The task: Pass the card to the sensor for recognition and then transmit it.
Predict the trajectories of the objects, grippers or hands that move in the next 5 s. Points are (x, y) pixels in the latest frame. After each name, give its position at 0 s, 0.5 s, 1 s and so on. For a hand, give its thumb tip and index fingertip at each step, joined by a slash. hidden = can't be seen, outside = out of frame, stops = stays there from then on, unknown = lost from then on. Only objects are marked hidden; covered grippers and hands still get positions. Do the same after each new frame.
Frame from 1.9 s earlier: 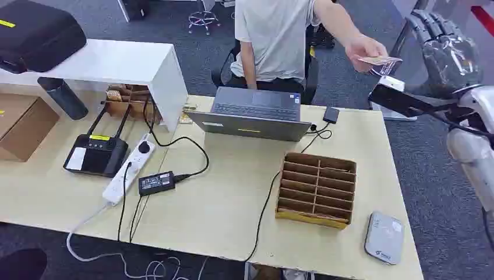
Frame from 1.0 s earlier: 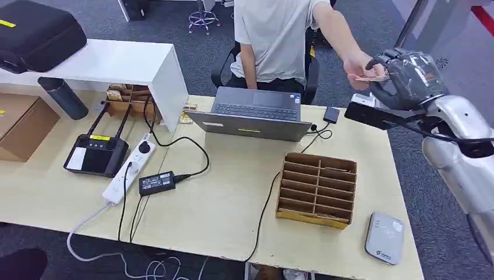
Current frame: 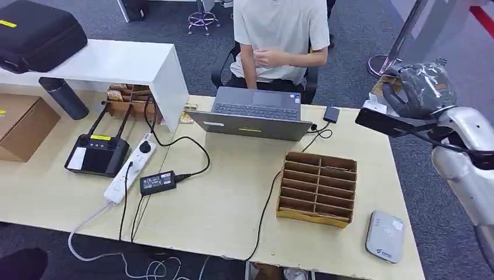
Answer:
tan printed card: (386, 85) (406, 96) (435, 110) (443, 136) (433, 168) (423, 200) (399, 223) (385, 229) (379, 232) (377, 233) (377, 226)
robot hand: (385, 86)/(386, 71) (404, 99)/(402, 82) (430, 113)/(428, 95) (437, 139)/(434, 121) (428, 172)/(423, 155) (419, 205)/(412, 188) (395, 227)/(388, 210) (381, 233)/(376, 216) (375, 236)/(371, 221) (372, 238)/(368, 223) (373, 230)/(370, 215)
human hand on the right: (259, 51)/(254, 54) (251, 30)/(243, 31) (250, 32)/(239, 34) (252, 36)/(241, 39) (253, 31)/(243, 33) (254, 26)/(244, 28) (256, 32)/(247, 34) (260, 41)/(253, 44) (265, 67)/(263, 73) (263, 69)/(260, 75) (262, 70)/(259, 76)

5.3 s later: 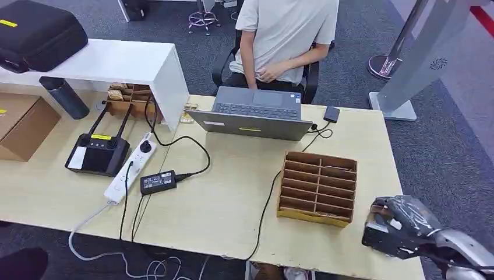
tan printed card: (380, 213) (377, 147) (369, 91) (347, 80) hidden (288, 57) (284, 67) (280, 76) (279, 79) hidden (280, 80)
robot hand: (377, 217)/(374, 202) (377, 149)/(377, 133) (370, 92)/(371, 75) (339, 83)/(336, 68) (319, 89)/(313, 73) (321, 103)/(307, 67) (330, 122)/(322, 77) (339, 142)/(337, 88) (351, 169)/(352, 115) (350, 205)/(350, 152) (340, 233)/(337, 181)
human hand on the left: (259, 94)/(257, 101) (270, 89)/(268, 97) (276, 88)/(273, 95) (264, 94)/(261, 101) (262, 94)/(260, 101) (264, 93)/(262, 99) (272, 84)/(270, 93) (279, 76)/(279, 86) (279, 74)/(278, 86) (264, 73)/(262, 83) (238, 78)/(233, 84)
human hand on the right: (262, 70)/(259, 76) (268, 73)/(267, 80) (282, 74)/(278, 81) (319, 69)/(302, 76) (317, 71)/(311, 79) (298, 61)/(289, 64) (290, 67)/(284, 72) (282, 72)/(279, 81) (276, 74)/(274, 83) (274, 75)/(270, 83) (277, 79)/(272, 83)

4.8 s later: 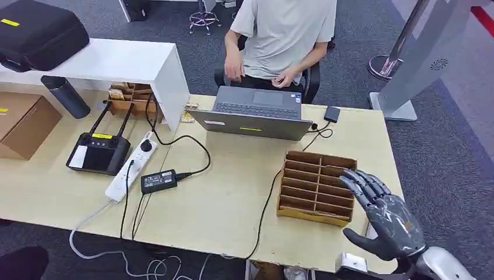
robot hand: (344, 230)/(340, 178) (334, 237)/(331, 185) (323, 244)/(322, 192) (315, 247)/(316, 195) (320, 235)/(324, 185) (327, 224)/(335, 176) (339, 222)/(350, 174) (343, 225)/(356, 178) (342, 230)/(356, 184) (338, 241)/(354, 192) (326, 255)/(339, 205)
human hand on the left: (244, 74)/(239, 80) (229, 84)/(223, 90) (214, 94)/(207, 99) (205, 98)/(198, 104) (224, 81)/(217, 90) (253, 71)/(250, 82) (294, 76)/(296, 87) (290, 69)/(289, 82) (283, 73)/(281, 85) (275, 75)/(273, 88) (276, 76)/(274, 89)
human hand on the right: (277, 79)/(272, 84) (276, 79)/(271, 83) (275, 79)/(270, 83) (275, 79)/(270, 83) (281, 80)/(273, 83) (288, 80)/(280, 84) (293, 80)/(291, 88) (291, 82)/(280, 84) (284, 81)/(271, 84) (275, 81)/(268, 86) (276, 80)/(271, 87)

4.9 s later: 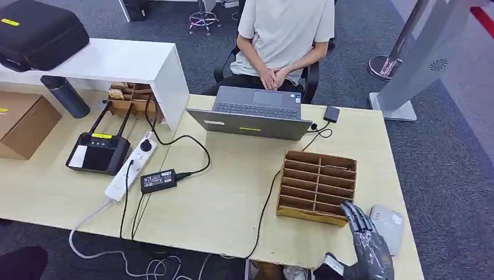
brown slotted organizer box: (316, 190) (316, 190) (316, 190) (317, 192) (318, 194) (320, 205) stops
small tan card: hidden hidden hidden hidden hidden hidden (336, 228) (337, 230) (358, 171) (379, 112) hidden
robot hand: (327, 254)/(341, 204) (320, 259)/(329, 210) (319, 254)/(327, 207) (321, 243)/(324, 211) (322, 231)/(321, 215) (323, 224)/(322, 217) (325, 224)/(322, 217) (326, 225)/(323, 217) (345, 165)/(342, 157) (364, 104)/(361, 96) (352, 87)/(350, 76)
human hand on the left: (276, 76)/(274, 89) (276, 77)/(272, 90) (276, 76)/(273, 89) (275, 77)/(273, 89) (274, 78)/(273, 89) (273, 78)/(273, 90) (274, 78)/(272, 90) (274, 79)/(272, 90) (292, 78)/(292, 88) (309, 77)/(312, 85) (320, 79)/(322, 89)
human hand on the right: (276, 80)/(271, 87) (274, 80)/(271, 87) (274, 78)/(271, 85) (273, 78)/(272, 85) (272, 77)/(272, 86) (271, 75)/(271, 85) (272, 78)/(272, 87) (271, 77)/(271, 87) (279, 80)/(276, 88) (286, 83)/(281, 88) (288, 84)/(280, 88)

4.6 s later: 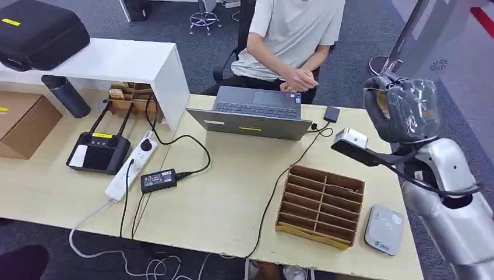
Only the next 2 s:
robot hand: (367, 92)/(365, 84) (349, 86)/(346, 75) (330, 80)/(326, 66) (335, 87)/(326, 56) (339, 94)/(326, 47)
human hand on the left: (313, 77)/(316, 84) (321, 80)/(324, 90) (330, 84)/(331, 96) (309, 75)/(312, 81) (288, 66)/(293, 66)

